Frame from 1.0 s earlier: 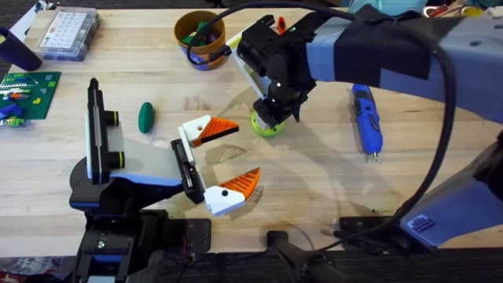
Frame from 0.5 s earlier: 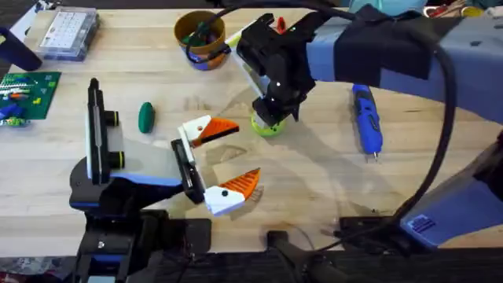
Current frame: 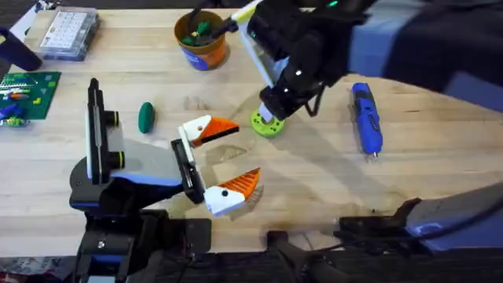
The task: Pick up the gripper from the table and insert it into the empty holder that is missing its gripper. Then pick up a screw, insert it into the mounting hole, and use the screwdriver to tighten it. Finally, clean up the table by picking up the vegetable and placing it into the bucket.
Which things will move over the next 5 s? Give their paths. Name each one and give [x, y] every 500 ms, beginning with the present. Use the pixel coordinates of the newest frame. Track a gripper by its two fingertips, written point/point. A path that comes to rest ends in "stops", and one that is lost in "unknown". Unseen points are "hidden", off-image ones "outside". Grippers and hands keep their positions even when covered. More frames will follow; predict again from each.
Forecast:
robot's right gripper: [275, 114]/[282, 108] [283, 106]/[291, 101] [272, 110]/[280, 105] [263, 114]/[270, 109] [259, 117]/[266, 112] [260, 109]/[266, 104] [258, 109]/[264, 105] [260, 108]/[263, 106] [262, 107]/[262, 107] [266, 103]/[266, 103] [266, 71]/[266, 71]

